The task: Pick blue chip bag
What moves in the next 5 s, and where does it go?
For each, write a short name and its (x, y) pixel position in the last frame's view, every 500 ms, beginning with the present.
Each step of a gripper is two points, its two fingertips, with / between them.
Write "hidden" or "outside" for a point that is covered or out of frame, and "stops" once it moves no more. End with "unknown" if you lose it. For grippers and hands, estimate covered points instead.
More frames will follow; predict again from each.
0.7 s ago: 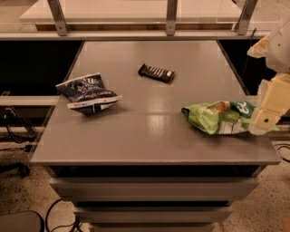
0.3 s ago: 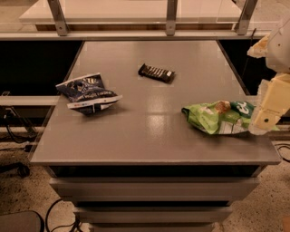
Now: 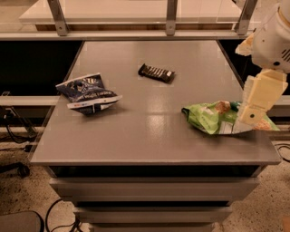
blue chip bag: (88, 94) (88, 94) (88, 94) (88, 94) (88, 94) (88, 94) (88, 94) (88, 94) (87, 94) (85, 94) (82, 94)
robot gripper with yellow fingers: (241, 129)/(237, 51) (208, 117)/(201, 46) (181, 111)/(179, 44) (159, 107)/(163, 43) (137, 103)/(148, 43) (110, 102)/(133, 47) (83, 100)/(118, 52) (60, 101)/(104, 58) (62, 102)/(94, 72) (71, 101)/(87, 86) (73, 100)/(84, 89)

